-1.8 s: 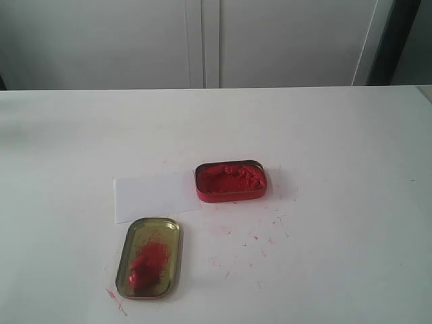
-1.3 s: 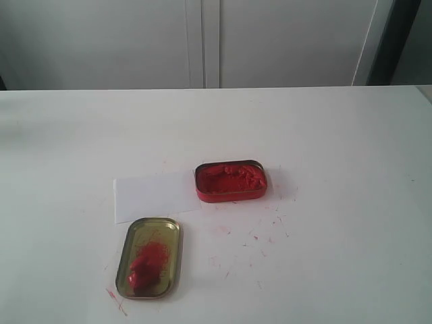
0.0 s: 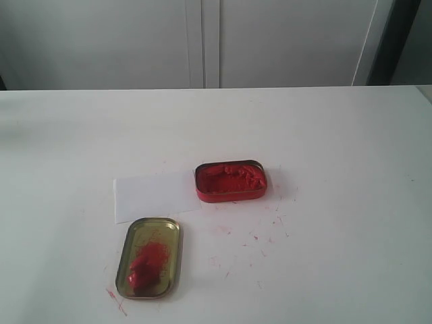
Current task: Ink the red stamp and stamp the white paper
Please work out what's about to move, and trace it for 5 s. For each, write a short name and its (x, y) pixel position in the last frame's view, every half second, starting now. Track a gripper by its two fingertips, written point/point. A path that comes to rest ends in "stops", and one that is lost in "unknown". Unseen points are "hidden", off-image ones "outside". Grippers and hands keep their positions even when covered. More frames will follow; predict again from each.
robot's left gripper: outside outside outside outside outside outside (9, 257)/(12, 258) (81, 239)/(84, 240) (123, 244)/(125, 246) (139, 242)/(141, 244) (135, 254)/(137, 256)

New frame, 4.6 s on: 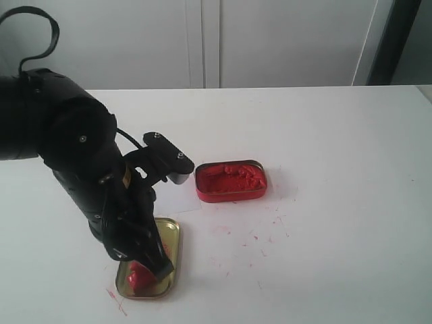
red stamp: (144, 271) (144, 271) (144, 271) (144, 271) (144, 271) (142, 275) (145, 265) (158, 238) (184, 197) (211, 172) (215, 171)
robot's left gripper: (141, 247)/(143, 249) (134, 254)/(137, 256) (132, 242)/(150, 262) (134, 262)/(151, 281) (140, 267)/(148, 276) (137, 270)/(145, 279) (144, 256)/(152, 265) (154, 233)/(162, 242) (180, 188)/(187, 197) (209, 159)/(214, 167) (217, 153)/(223, 158)

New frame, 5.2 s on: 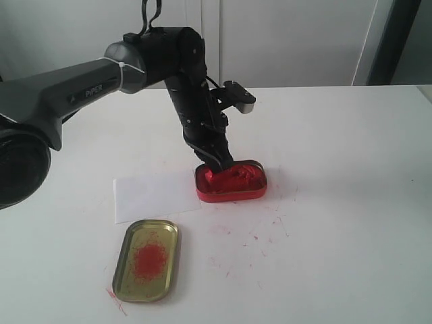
red stamp: (217, 171) (218, 173) (218, 174) (218, 174) (216, 174) (214, 173) (217, 172) (216, 175) (212, 166) (200, 160) (175, 161)
red ink paste tin: (231, 181) (231, 181) (231, 181) (231, 181) (229, 182) (224, 182) (226, 181) (222, 184) stops
robot's left gripper: (217, 164)/(222, 169) (218, 166)/(224, 171) (219, 177)/(225, 183) (220, 179)/(226, 184) (215, 172)/(220, 178) (218, 169)/(223, 176) (221, 167)/(225, 175) (219, 171)/(224, 179) (215, 161)/(219, 170) (210, 149)/(216, 156) (178, 128)/(185, 134)

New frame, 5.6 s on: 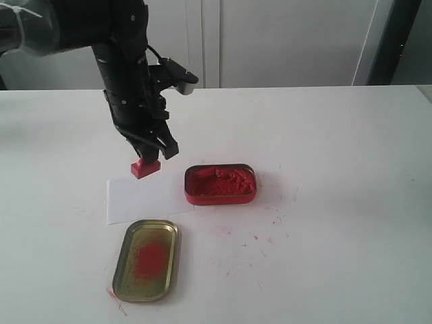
red stamp: (145, 162) (139, 167) (133, 172) (131, 179) (134, 184) (136, 187) (137, 191) (138, 191) stops
robot's left gripper: (146, 154)/(154, 160) (130, 179)/(137, 185) (138, 179)/(145, 185) (132, 170)/(139, 175) (136, 172)/(143, 177) (138, 192)/(145, 197) (138, 195)/(145, 200) (141, 196)/(148, 200) (141, 188)/(149, 192) stops

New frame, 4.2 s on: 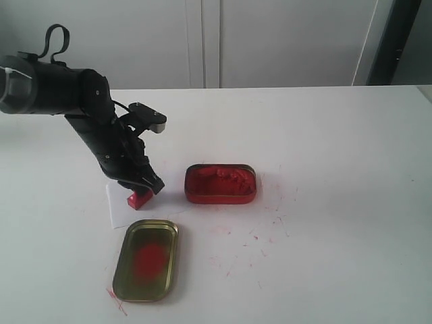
red stamp: (138, 194) (139, 194) (139, 194) (149, 197) (175, 204) (204, 209) (249, 215) (251, 248) (252, 274) stops
robot's left gripper: (141, 189)/(148, 193) (141, 191)/(149, 195) (140, 188)/(147, 192) (141, 179)/(149, 182) (162, 184)/(171, 186) (204, 203)/(213, 206) (249, 207)/(258, 208) (255, 262)/(264, 262) (255, 271)/(263, 271) (249, 270)/(270, 271) (246, 270)/(272, 271)

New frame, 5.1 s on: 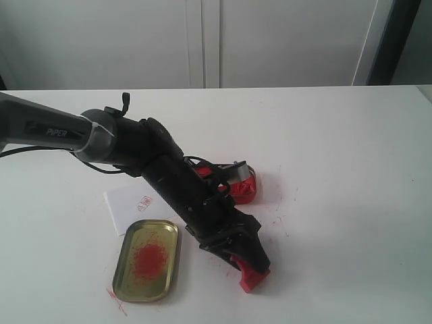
robot's left gripper: (245, 270)/(272, 271) (245, 267)/(271, 269) (232, 261)/(259, 266) (222, 240)/(246, 249) (228, 244)/(230, 245) (226, 230)/(228, 231) (194, 207)/(196, 208) (149, 195)/(151, 196) (98, 195)/(101, 195) (50, 196)/(53, 196) (32, 188)/(35, 188)

